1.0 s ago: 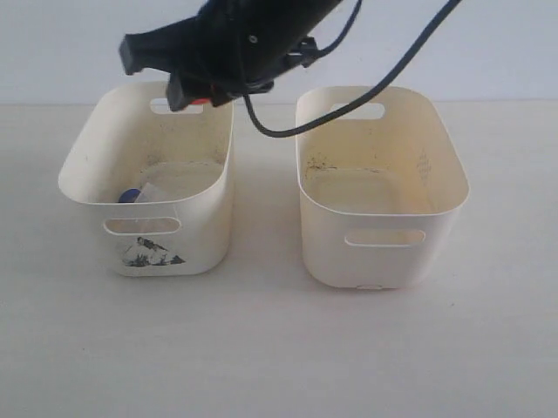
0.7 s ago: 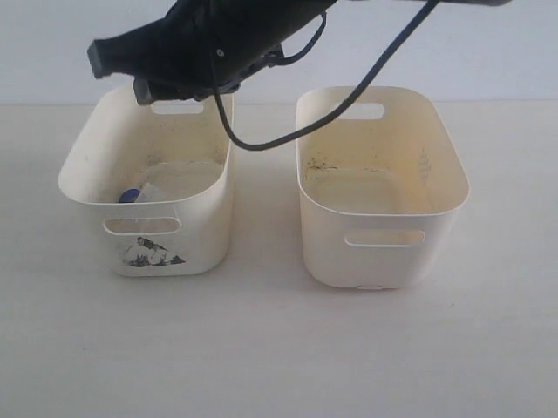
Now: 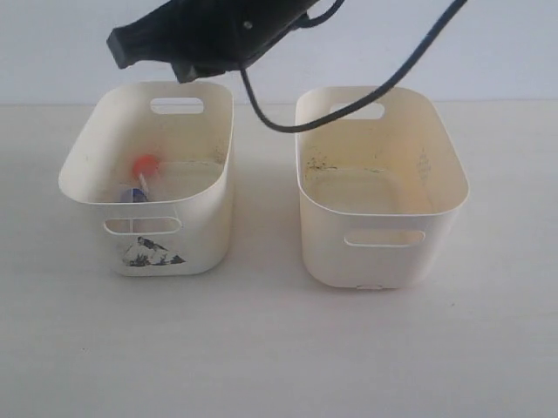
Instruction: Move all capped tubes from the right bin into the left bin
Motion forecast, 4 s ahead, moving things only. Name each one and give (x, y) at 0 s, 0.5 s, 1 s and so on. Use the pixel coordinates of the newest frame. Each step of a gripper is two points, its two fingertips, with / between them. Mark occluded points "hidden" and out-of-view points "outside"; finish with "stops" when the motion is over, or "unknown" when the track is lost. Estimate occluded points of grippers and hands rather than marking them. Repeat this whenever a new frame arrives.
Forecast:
robot's right gripper: (175, 67)/(175, 67) (276, 22)/(276, 22) (287, 25)/(287, 25) outside outside outside outside stops

